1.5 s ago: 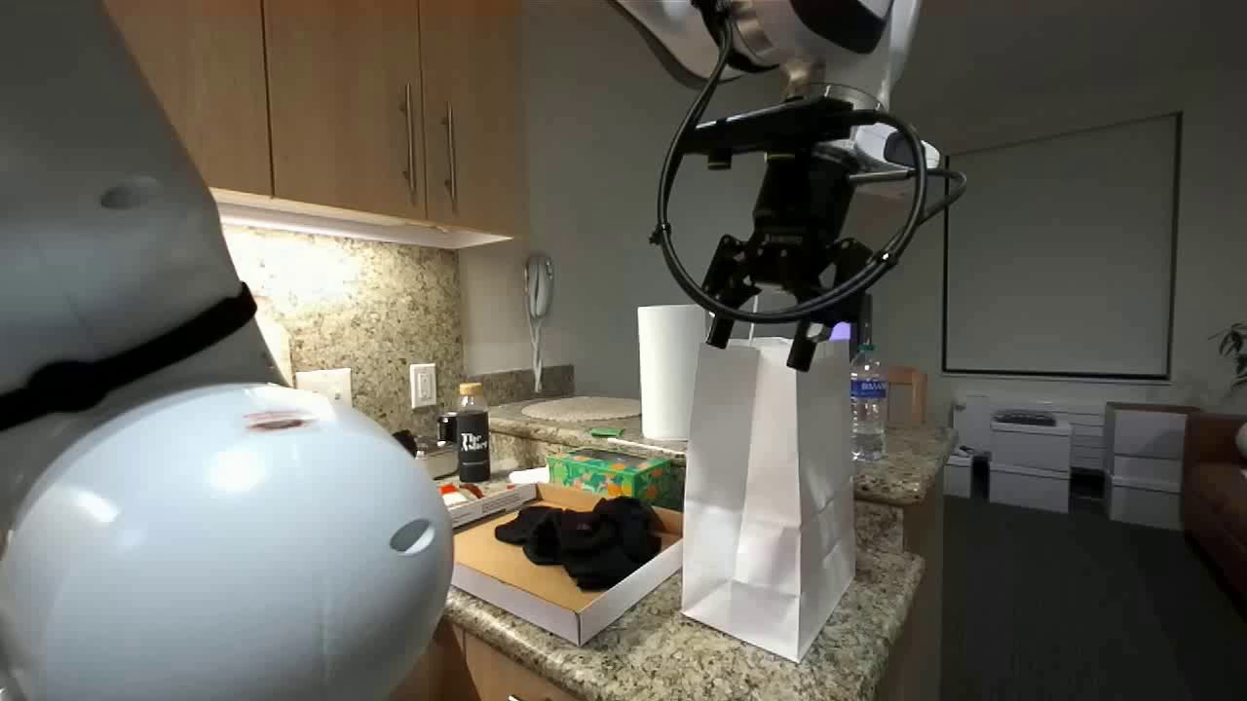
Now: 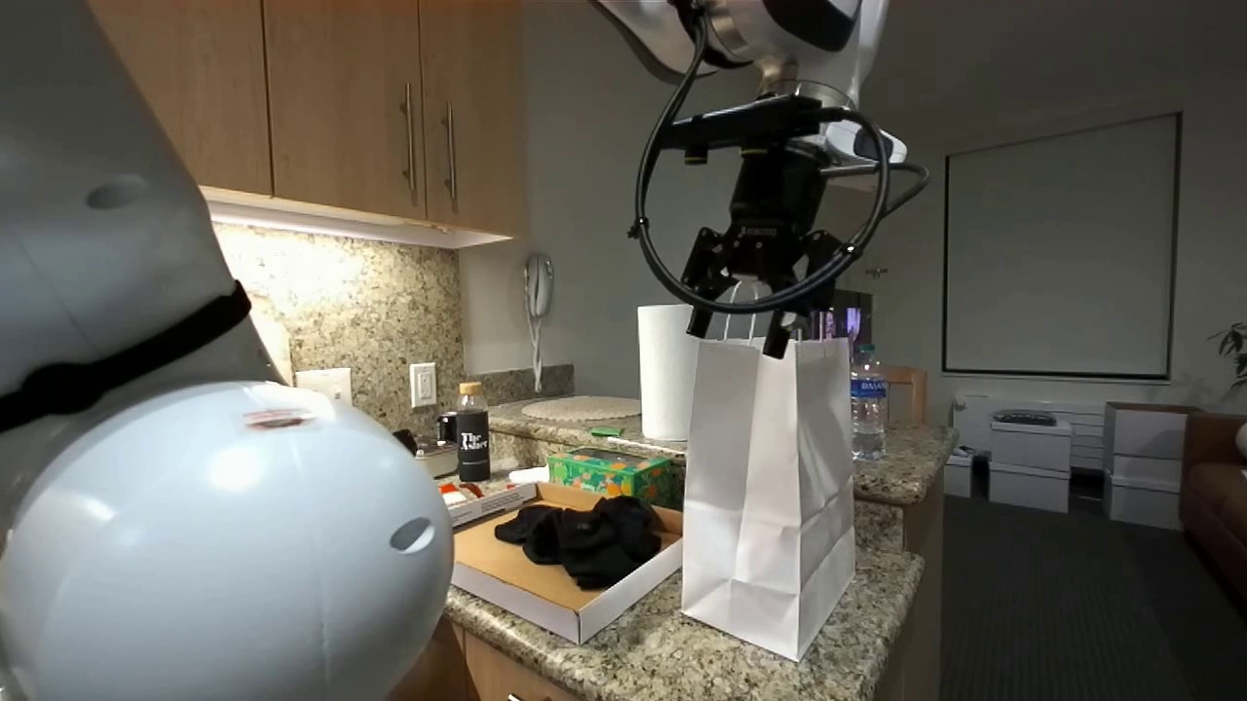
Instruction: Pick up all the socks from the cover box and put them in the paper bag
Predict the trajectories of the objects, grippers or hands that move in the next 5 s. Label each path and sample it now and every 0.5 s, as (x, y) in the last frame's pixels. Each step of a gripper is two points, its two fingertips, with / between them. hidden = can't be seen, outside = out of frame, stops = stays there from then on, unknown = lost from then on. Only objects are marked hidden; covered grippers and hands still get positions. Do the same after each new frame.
gripper: (770, 356)/(700, 339) (664, 302)/(603, 287) (571, 296)/(523, 283) (584, 357)/(546, 345) (585, 362)/(548, 350) (582, 403)/(544, 391) (574, 465)/(542, 445) (573, 503)/(544, 482) (567, 530)/(537, 512) (571, 539)/(550, 529) (562, 537)/(556, 534)

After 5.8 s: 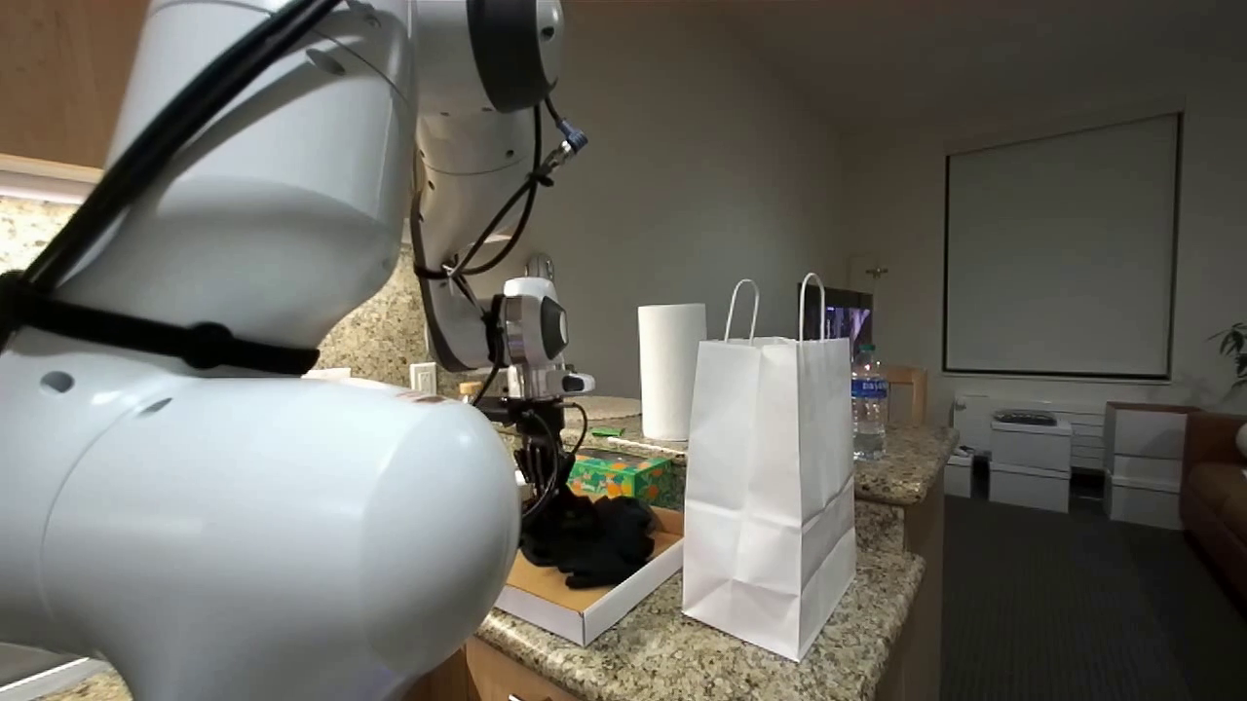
black sock: (563, 530) (551, 463) (541, 397) (554, 321) (587, 227) (665, 181) (724, 194) (757, 251) (746, 288) (738, 327) hidden
long black sock: (596, 563) (574, 567) (554, 571) stops
gripper: (551, 515)/(548, 514) (536, 442)/(532, 441) (536, 361)/(532, 361) (540, 283)/(536, 284) (573, 177)/(569, 178) (653, 111)/(650, 111) (724, 144)/(722, 144) (753, 205)/(751, 205) (740, 239)/(738, 239) (730, 274)/(726, 273) (740, 266)/(729, 263)

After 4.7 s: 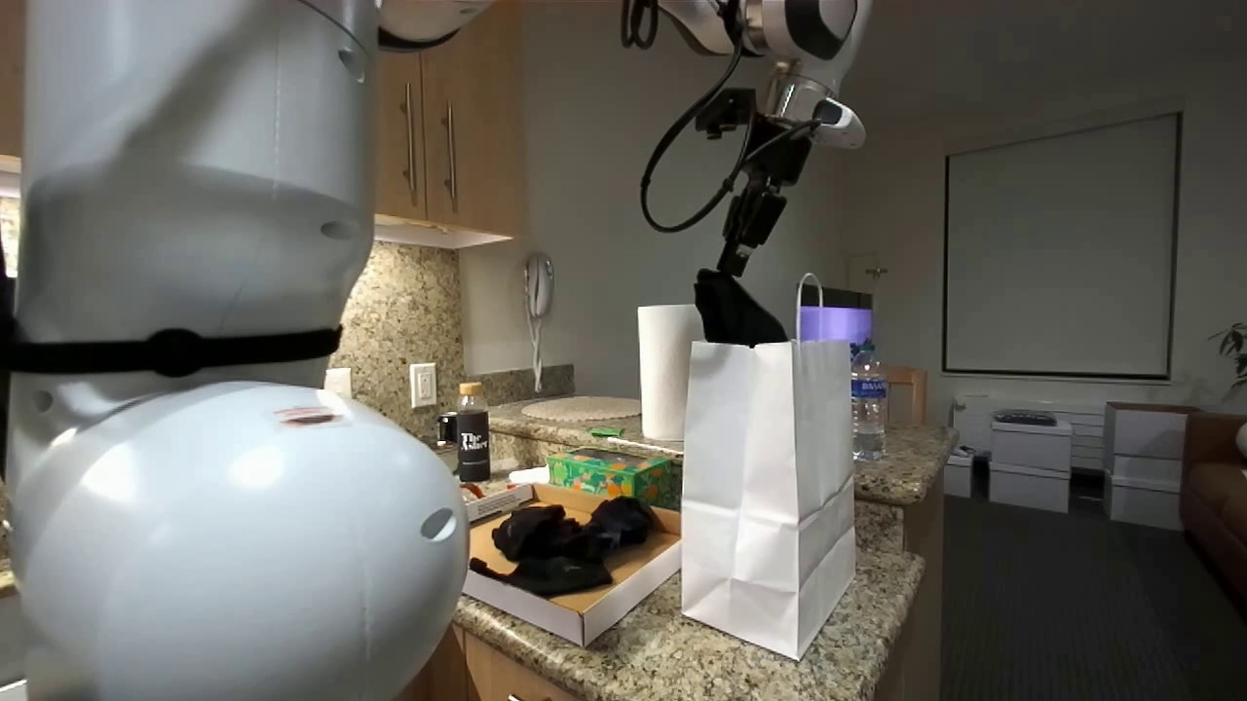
black sock: (536, 532) (536, 532) (536, 532) (536, 532) (536, 532) (536, 532) (536, 534) (537, 536) (538, 539) (540, 528) (549, 471)
gripper: (733, 275)/(726, 273) (745, 247)/(730, 242) (666, 222)/(643, 218) (584, 325)/(551, 321) (572, 429)/(535, 421) (566, 490)/(530, 477) (557, 525)/(520, 513) (558, 551)/(533, 542) (546, 546)/(538, 544) (528, 528)/(523, 526) (538, 452)/(533, 450)

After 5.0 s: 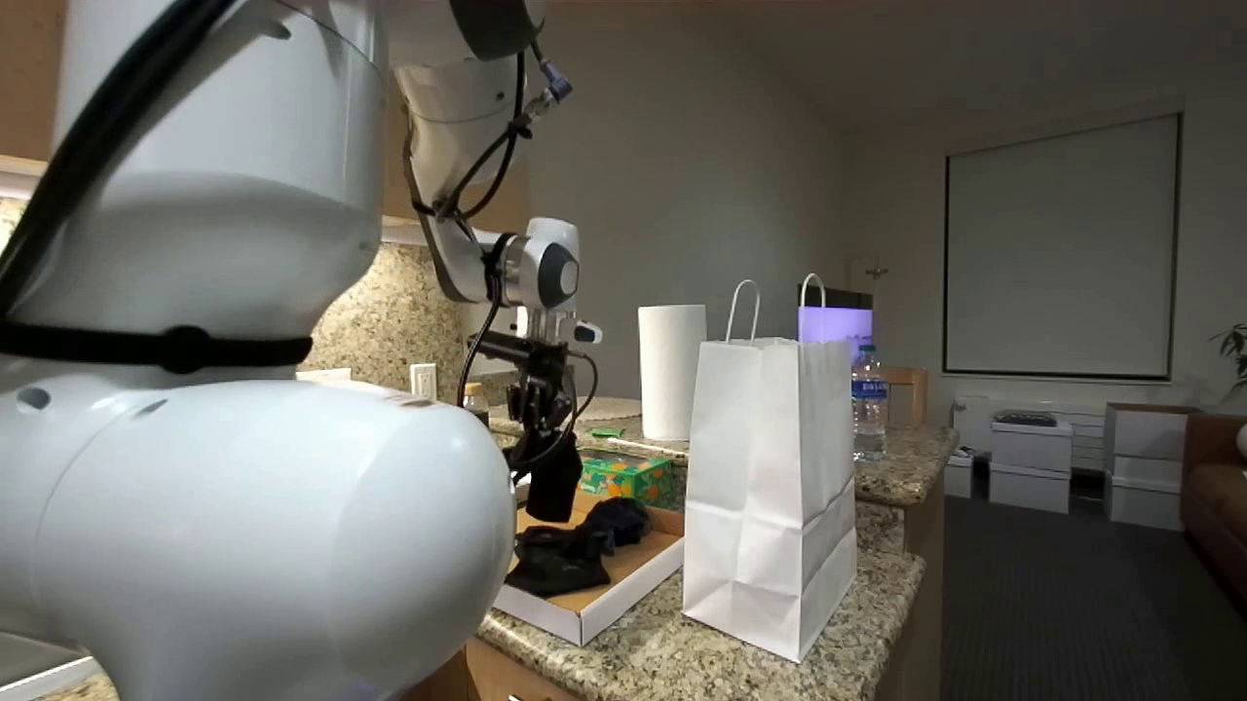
black sock: (549, 471) (572, 381) (623, 254) (717, 192) (768, 240) (769, 292) (762, 327) (769, 336) (782, 338) (789, 339) (793, 345)
gripper: (538, 452)/(533, 450) (558, 346)/(552, 344) (605, 218)/(599, 217) (703, 148)/(698, 147) (762, 208)/(758, 206) (764, 256)/(761, 253) (766, 282)/(759, 275) (778, 282)/(761, 266) (777, 272)/(756, 251) (752, 280)/(734, 258) (763, 296)/(746, 271)

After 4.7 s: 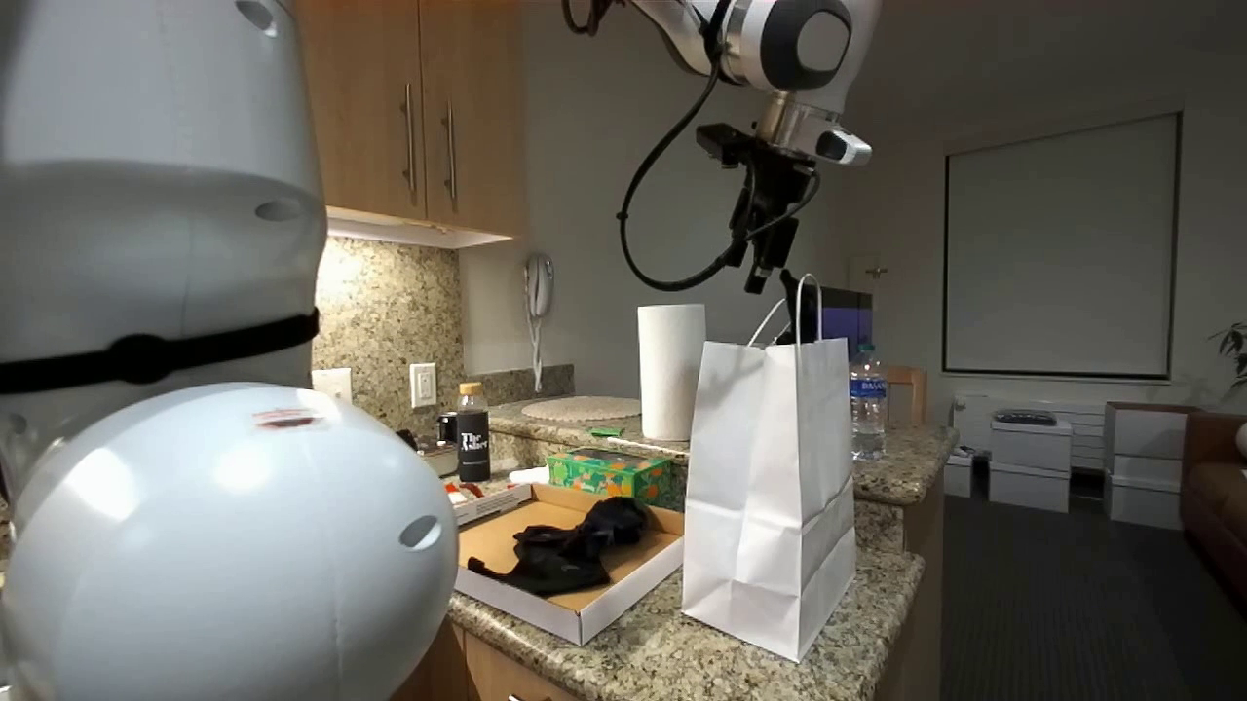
short black sock: (549, 545) (549, 545) (549, 545) (549, 545) (549, 545) (549, 545) (549, 546) (549, 548) (551, 550) (544, 547) (548, 502)
long black sock: (546, 574) (546, 574) (546, 574) (546, 574) (546, 574) (546, 574) (546, 574) (546, 574) (543, 573) (529, 570) (518, 568)
gripper: (752, 292)/(734, 268) (777, 288)/(759, 263) (799, 272)/(780, 249) (695, 245)/(671, 225) (578, 342)/(548, 325) (568, 450)/(528, 441) (590, 504)/(553, 496) (587, 557)/(551, 546) (572, 560)/(554, 554) (546, 556)/(544, 555) (546, 505)/(542, 503)

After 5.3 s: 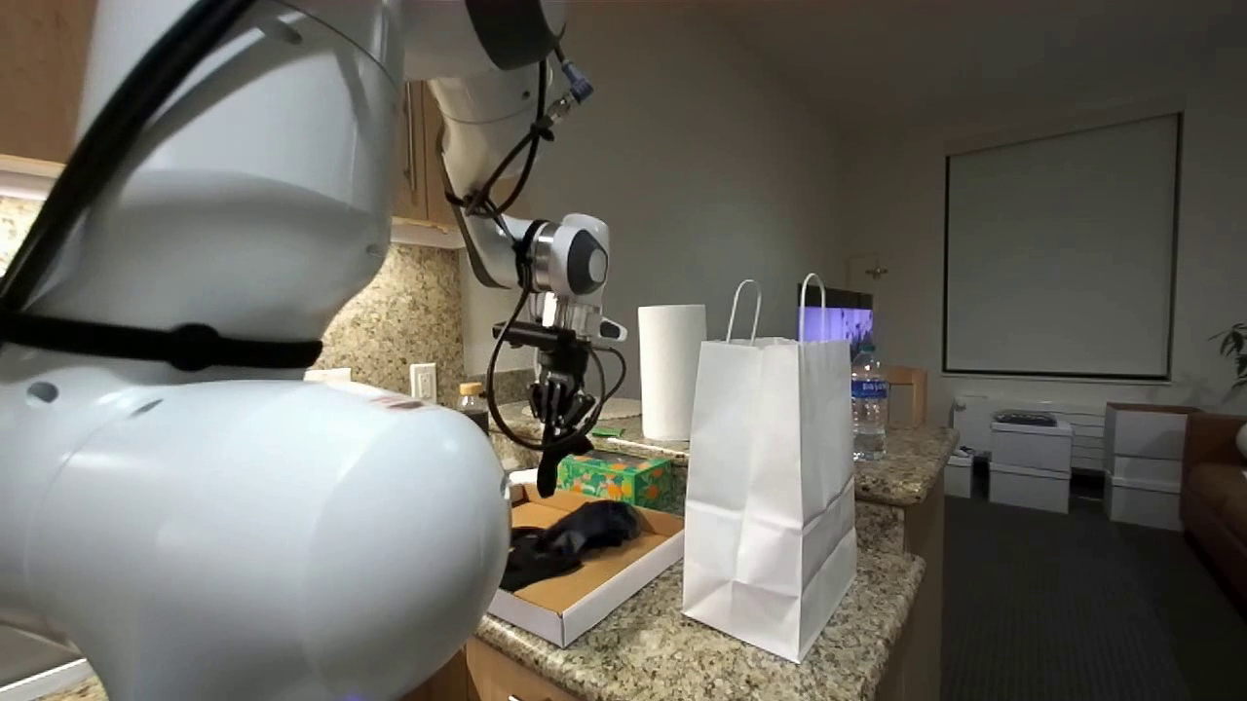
short black sock: (557, 460) (572, 350) (638, 233) (772, 186) (796, 243) (770, 256) (758, 257) hidden hidden hidden hidden
gripper: (553, 450)/(549, 448) (558, 343)/(554, 342) (622, 216)/(619, 216) (758, 172)/(755, 171) (782, 248)/(780, 246) (747, 251)/(745, 250) (749, 252)/(747, 251) (761, 264)/(755, 257) (697, 271)/(682, 259) (605, 343)/(580, 333) (560, 435)/(522, 428)

